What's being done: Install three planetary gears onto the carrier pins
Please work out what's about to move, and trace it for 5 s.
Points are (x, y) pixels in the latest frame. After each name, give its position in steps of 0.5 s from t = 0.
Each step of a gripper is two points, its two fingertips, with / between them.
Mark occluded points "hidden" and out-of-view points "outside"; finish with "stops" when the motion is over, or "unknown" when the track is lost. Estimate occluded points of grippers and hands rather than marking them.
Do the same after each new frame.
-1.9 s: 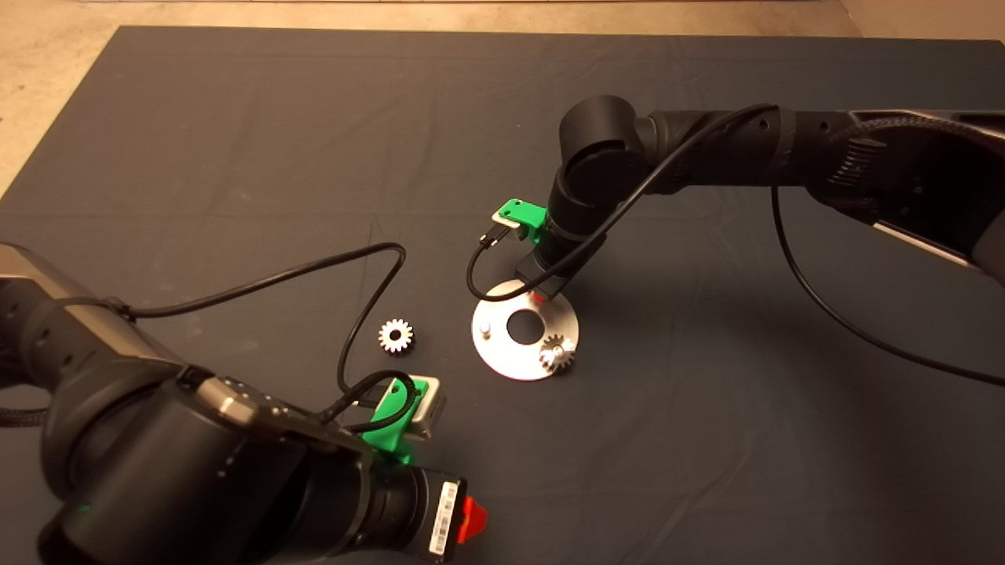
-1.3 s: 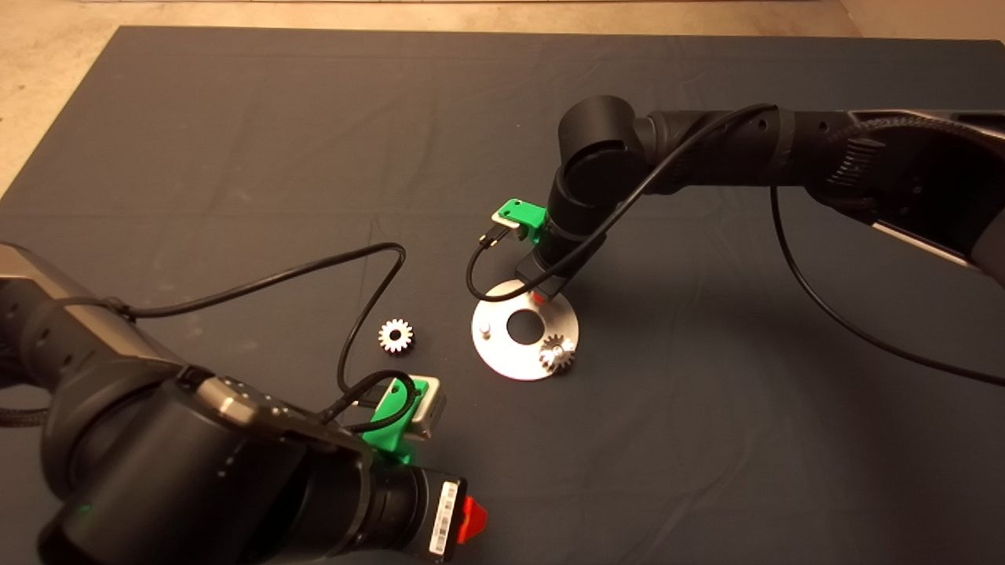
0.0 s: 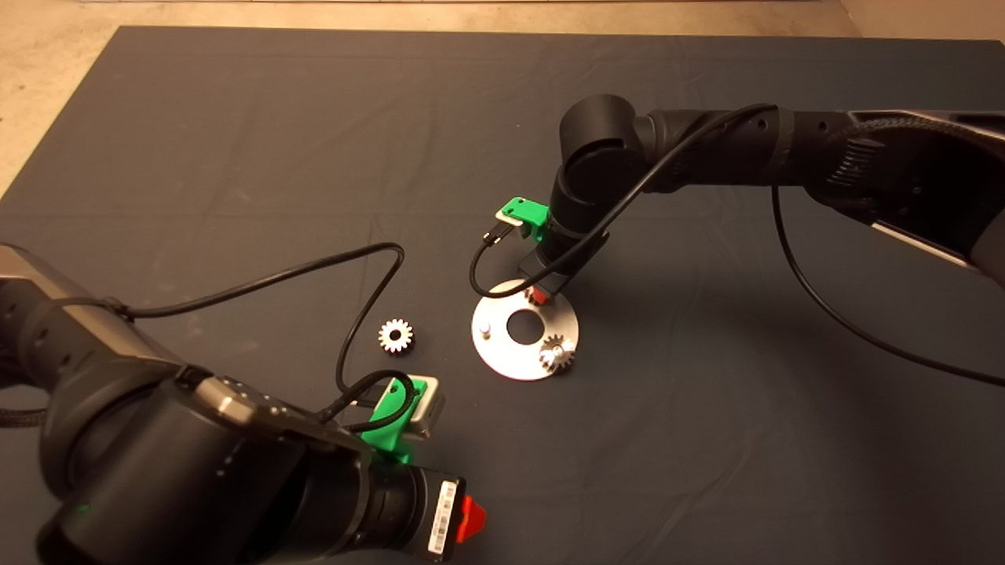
robot's left gripper: (399, 503)/(472, 516) (398, 502)/(471, 516) (397, 502)/(470, 515) (392, 493)/(461, 515) (389, 434)/(457, 463) (394, 418)/(461, 451) (342, 390)/(400, 431) (318, 362)/(375, 400) (329, 366)/(384, 399) (339, 348)/(391, 380) (336, 339)/(388, 369)
robot's right gripper: (542, 297)/(562, 277) (540, 302)/(564, 276) (550, 306)/(574, 280) (653, 287)/(680, 264) (704, 400)/(741, 375) (735, 396)/(774, 375) stops

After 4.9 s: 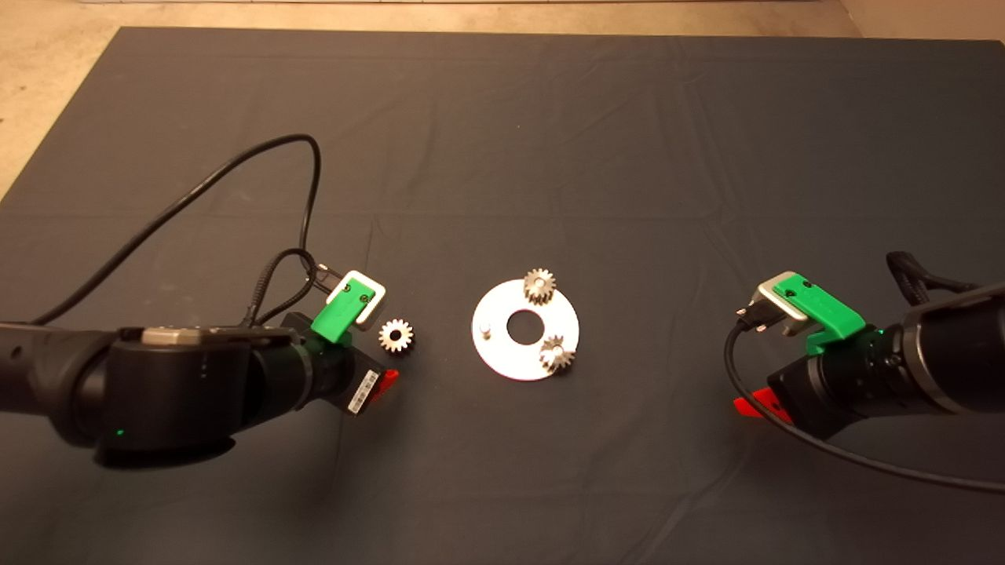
robot's left gripper: (337, 340)/(389, 370) (334, 331)/(386, 359) (349, 322)/(400, 349) (353, 328)/(404, 353) (360, 336)/(410, 361) (363, 331)/(413, 356) (366, 327)/(415, 349) (375, 329)/(424, 352) (380, 330)/(423, 350) (381, 331)/(417, 348) (379, 332)/(410, 346)
robot's right gripper: (741, 401)/(780, 379) (741, 401)/(781, 379) (743, 401)/(782, 379) (744, 400)/(783, 379) (746, 400)/(785, 379) (749, 400)/(788, 379) (758, 399)/(797, 378) (762, 398)/(801, 377) (765, 398)/(805, 377) stops

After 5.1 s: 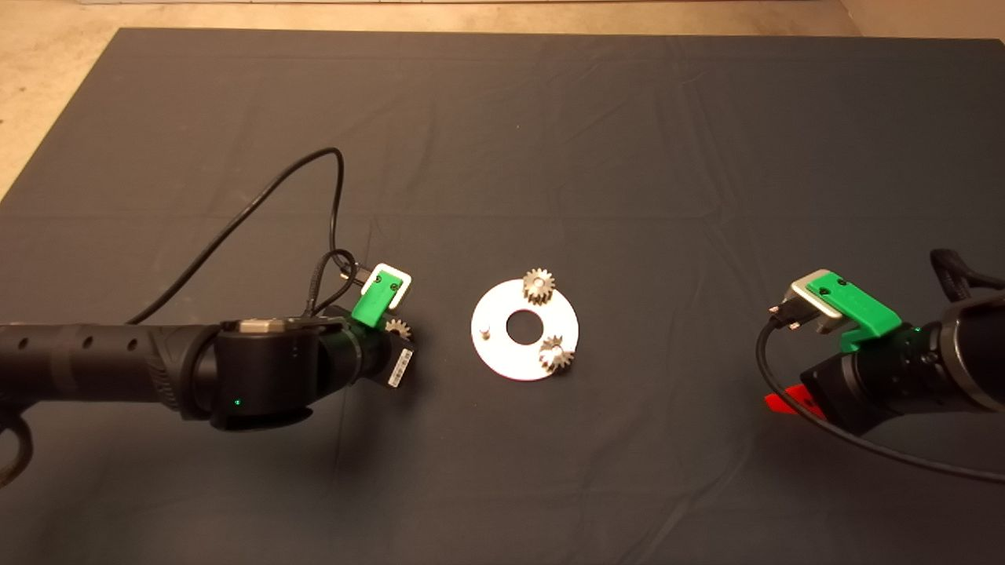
small silver gear: (396, 334) (393, 334) (389, 333) (394, 334) (406, 336) (433, 332) (462, 327) (485, 323) stops
robot's left gripper: (378, 333)/(408, 346) (377, 335)/(400, 345) (377, 335)/(400, 345) (382, 338)/(402, 347) (388, 342)/(409, 352) (427, 327)/(447, 340) (448, 317)/(468, 331) (475, 322)/(496, 337) stops
robot's right gripper: (772, 398)/(812, 377) (774, 397)/(814, 377) (774, 398)/(814, 377) (748, 423)/(784, 399) (755, 424)/(793, 401) (773, 423)/(811, 400) (774, 423)/(812, 400) (774, 423)/(812, 400) (776, 423)/(814, 400) (787, 422)/(825, 400) (799, 422)/(838, 400)

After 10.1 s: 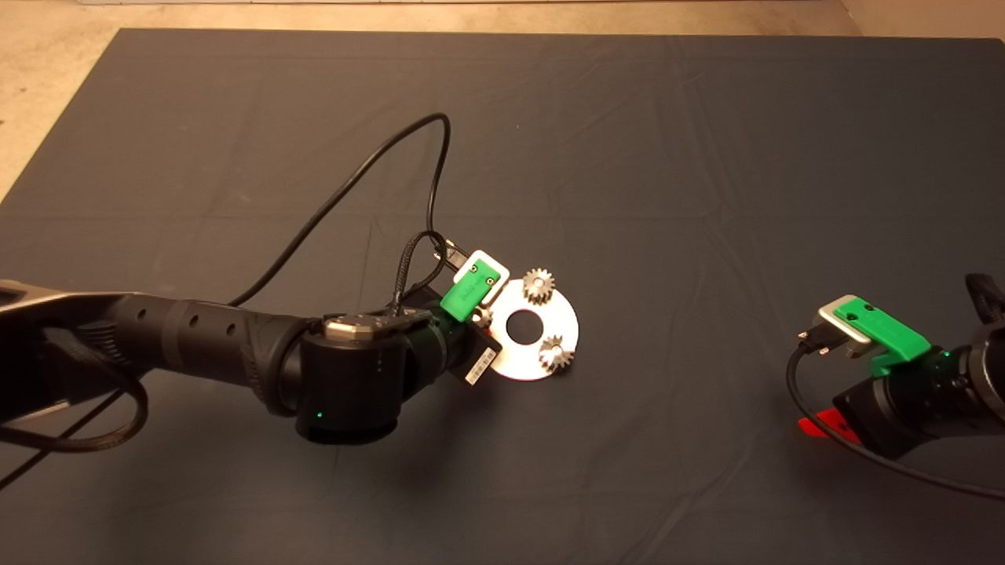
robot's left gripper: (463, 313)/(482, 327) (467, 315)/(486, 328) (469, 315)/(488, 328) (469, 322)/(488, 335) (469, 323)/(488, 336) (469, 322)/(488, 335) (471, 325)/(489, 338) (471, 325)/(489, 338) (466, 323)/(490, 339) (462, 320)/(497, 344) (480, 382)/(523, 417)
robot's right gripper: (807, 422)/(846, 400) (807, 422)/(846, 400) (807, 418)/(847, 396) (807, 416)/(847, 395) (807, 416)/(847, 395) (807, 415)/(847, 394) (807, 414)/(847, 393) (807, 411)/(847, 390) (807, 411)/(847, 390) (807, 411)/(847, 390) (747, 408)/(782, 380)

